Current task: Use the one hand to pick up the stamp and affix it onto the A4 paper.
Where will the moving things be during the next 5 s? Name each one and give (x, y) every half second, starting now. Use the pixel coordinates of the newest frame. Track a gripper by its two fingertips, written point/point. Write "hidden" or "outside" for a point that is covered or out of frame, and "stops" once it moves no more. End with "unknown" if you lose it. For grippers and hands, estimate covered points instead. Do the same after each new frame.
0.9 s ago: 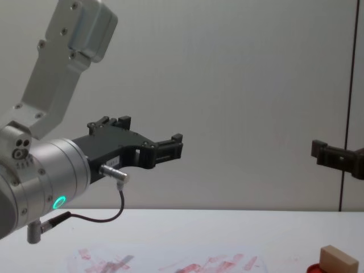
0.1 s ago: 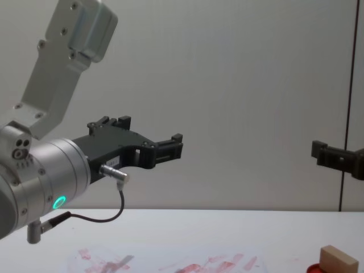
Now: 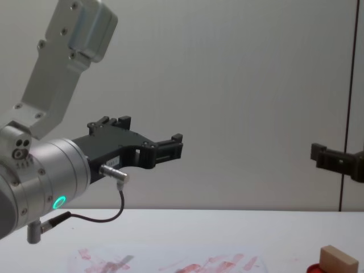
wooden block stamp: (338, 263) (338, 263) (338, 263) (338, 263) (339, 263) (335, 260) (317, 242) (295, 227) (263, 229) (254, 247) (252, 261)
robot's right gripper: (312, 152)/(361, 143) (306, 187)/(352, 175) (313, 228)/(355, 213) (318, 252)/(360, 236) (315, 263)/(350, 249) (325, 263)/(340, 257) (325, 247)/(335, 243) (284, 220)/(293, 216) (251, 224)/(260, 219) (240, 247)/(249, 242) (241, 260)/(249, 255)

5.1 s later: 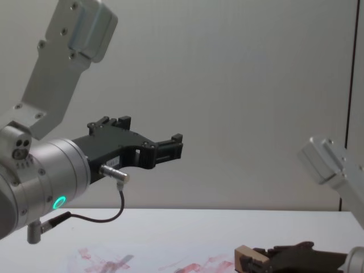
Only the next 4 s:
wooden block stamp: (252, 263) (253, 269) (254, 269) (264, 260) (286, 242) (308, 225) (326, 250) (334, 264) (335, 264)
robot's right gripper: (242, 263)/(250, 257) (244, 271)/(253, 265) outside/(253, 268) (245, 241)/(253, 236) (266, 199)/(275, 196) (298, 220)/(307, 216) (316, 249)/(325, 245) (324, 265)/(333, 260) (311, 260)/(338, 247)

